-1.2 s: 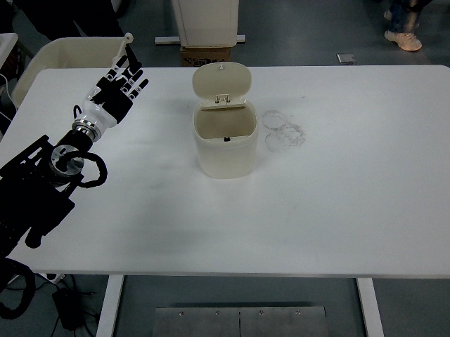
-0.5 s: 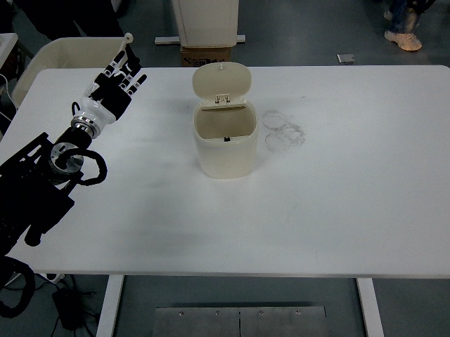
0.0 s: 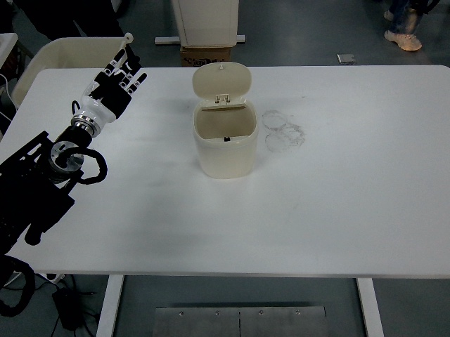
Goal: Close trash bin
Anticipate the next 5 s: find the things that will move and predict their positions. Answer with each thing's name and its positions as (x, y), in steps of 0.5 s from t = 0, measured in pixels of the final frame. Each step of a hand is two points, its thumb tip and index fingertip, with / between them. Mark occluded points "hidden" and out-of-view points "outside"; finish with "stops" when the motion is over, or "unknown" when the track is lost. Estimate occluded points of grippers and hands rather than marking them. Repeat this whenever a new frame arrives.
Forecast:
small cream lidded trash bin: (224, 123) (224, 123) (224, 123) (224, 123) (224, 123) (224, 123) (224, 124) (224, 126) (225, 134) stops
black and white robot hand: (139, 60)/(146, 74) (136, 46)/(142, 57) (134, 24)/(136, 25) (157, 12)/(148, 2) (193, 12)/(180, 1) (211, 49)/(221, 2) (216, 84)/(238, 27) (219, 114)/(249, 57) (226, 135)/(262, 78) (225, 155)/(264, 102) (218, 166)/(257, 115)

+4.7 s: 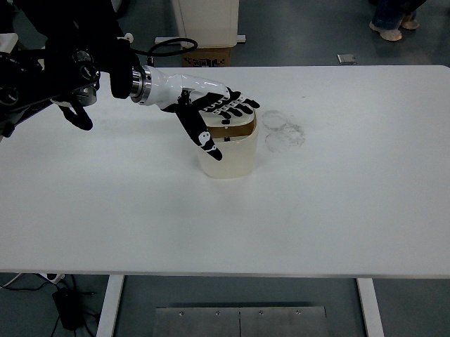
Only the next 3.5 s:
black and white robot hand: (221, 159)/(259, 107) (216, 171)/(255, 121) (214, 175)/(255, 126) (212, 150)/(247, 97) (216, 86)/(234, 34) (184, 23)/(176, 9) (147, 25)/(140, 15) (121, 49)/(116, 36)

